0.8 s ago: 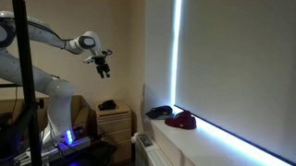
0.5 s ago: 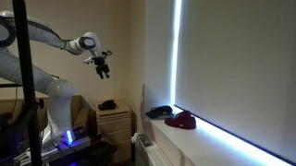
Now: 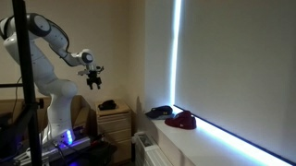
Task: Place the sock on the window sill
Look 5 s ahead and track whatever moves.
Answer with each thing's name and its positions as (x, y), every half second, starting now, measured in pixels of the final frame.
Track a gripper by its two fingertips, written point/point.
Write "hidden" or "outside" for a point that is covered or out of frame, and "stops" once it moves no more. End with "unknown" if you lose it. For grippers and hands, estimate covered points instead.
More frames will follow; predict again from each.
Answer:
black two-finger gripper: (92, 89)/(99, 89) (90, 93)/(97, 94) (89, 97)/(95, 98) (91, 97)/(95, 100) (96, 99)/(99, 102) (101, 99)/(104, 102) (104, 100)/(106, 103) (106, 102)/(108, 104) (107, 103)/(108, 104) (108, 102)/(109, 103) (106, 94)/(107, 95)

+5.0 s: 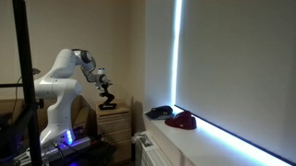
black sock: (109, 98) (114, 96) (120, 95) (125, 99) (130, 100) (137, 99) (150, 101) (163, 103) (175, 113) (187, 129) (191, 134)
black two-finger gripper: (106, 94)/(107, 95) (111, 90)/(112, 91) (117, 88)/(118, 89) (123, 92)/(124, 92) (127, 92)/(129, 92) (134, 91)/(135, 91) (147, 93)/(149, 93) (161, 94)/(162, 94) (171, 105)/(173, 104) (180, 120)/(182, 119) (177, 115)/(183, 114)

